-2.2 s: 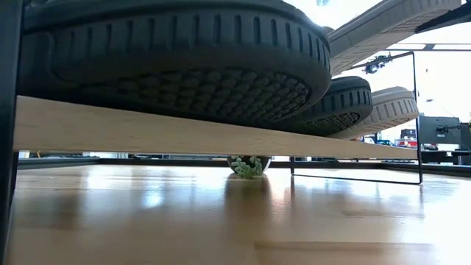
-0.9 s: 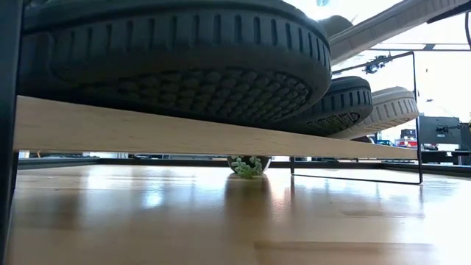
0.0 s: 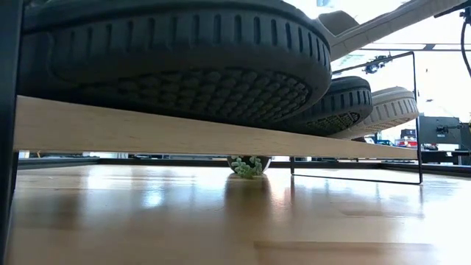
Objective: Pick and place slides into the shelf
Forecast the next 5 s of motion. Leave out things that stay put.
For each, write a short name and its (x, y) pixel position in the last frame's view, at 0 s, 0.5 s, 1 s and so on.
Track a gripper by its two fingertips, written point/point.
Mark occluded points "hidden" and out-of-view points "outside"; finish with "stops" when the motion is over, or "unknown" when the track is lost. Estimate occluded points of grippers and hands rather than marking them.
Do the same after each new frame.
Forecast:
beige slide sandal: (378, 28) (378, 28) (387, 60) (388, 75) (384, 86) (383, 93) (383, 98) (384, 99) (386, 100) (388, 102) (389, 103)
robot's right gripper: (435, 5)/(436, 10) outside/(450, 3) (436, 35)/(438, 40) (428, 64)/(431, 69) (413, 76)/(415, 81) (402, 84)/(405, 88) (402, 91)/(404, 95) (398, 81)/(410, 102) (390, 91)/(406, 112) (393, 94)/(412, 113) (402, 101)/(423, 119)

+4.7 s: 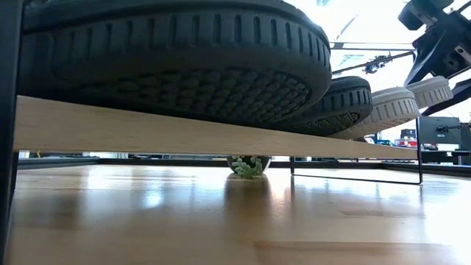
beige slide sandal: (389, 102) (389, 103) (396, 129) stops
robot's left gripper: outside outside outside outside outside (259, 31)/(257, 18) (242, 52)/(243, 42) (230, 48)/(231, 37) (256, 61)/(259, 47) (266, 79)/(268, 66) (274, 98)/(277, 85)
robot's right gripper: (400, 96)/(420, 115) (405, 97)/(425, 113) (421, 97)/(443, 114) (448, 9)/(465, 29) outside outside outside outside outside outside outside

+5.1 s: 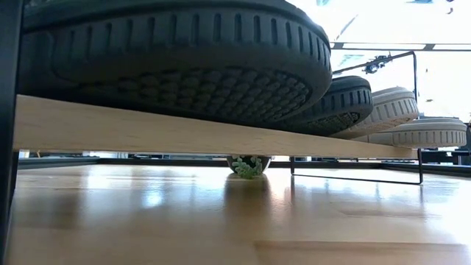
beige slide sandal: (397, 132) (397, 132) (397, 132) (397, 132) (400, 132) (404, 132) (406, 132) (409, 132) (405, 133) (393, 133) (388, 133)
robot's left gripper: (277, 96)/(280, 84) (280, 112)/(284, 102) (281, 115)/(286, 105) (283, 113)/(287, 103) (291, 116)/(296, 105) (293, 116)/(297, 104) (293, 114)/(296, 108) (293, 113)/(293, 112) (293, 113)/(293, 113) (281, 108)/(281, 108) (277, 113)/(277, 113)

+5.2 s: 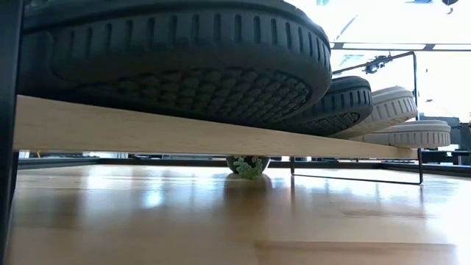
robot's left gripper: (277, 113)/(277, 113) (276, 110)/(276, 110) (274, 111)/(274, 111) (272, 114)/(275, 107) (265, 116)/(271, 103) (262, 84)/(265, 71) (255, 30)/(256, 20) outside outside outside outside

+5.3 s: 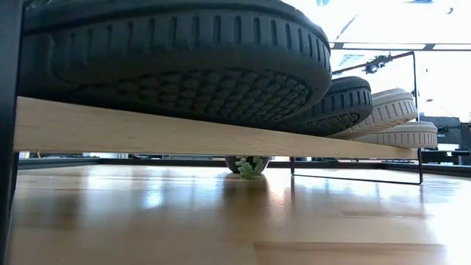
robot's left gripper: outside outside outside outside (101, 15)/(101, 15) (110, 47)/(110, 47) stops
robot's right gripper: outside outside outside outside outside outside outside outside outside outside (380, 6)/(380, 6)

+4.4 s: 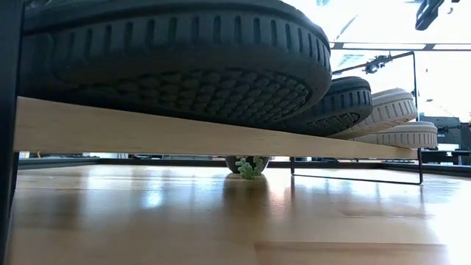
robot's right gripper: outside (382, 1)/(382, 1) (374, 16)/(374, 16) (363, 51)/(363, 51) (362, 72)/(362, 72) stops

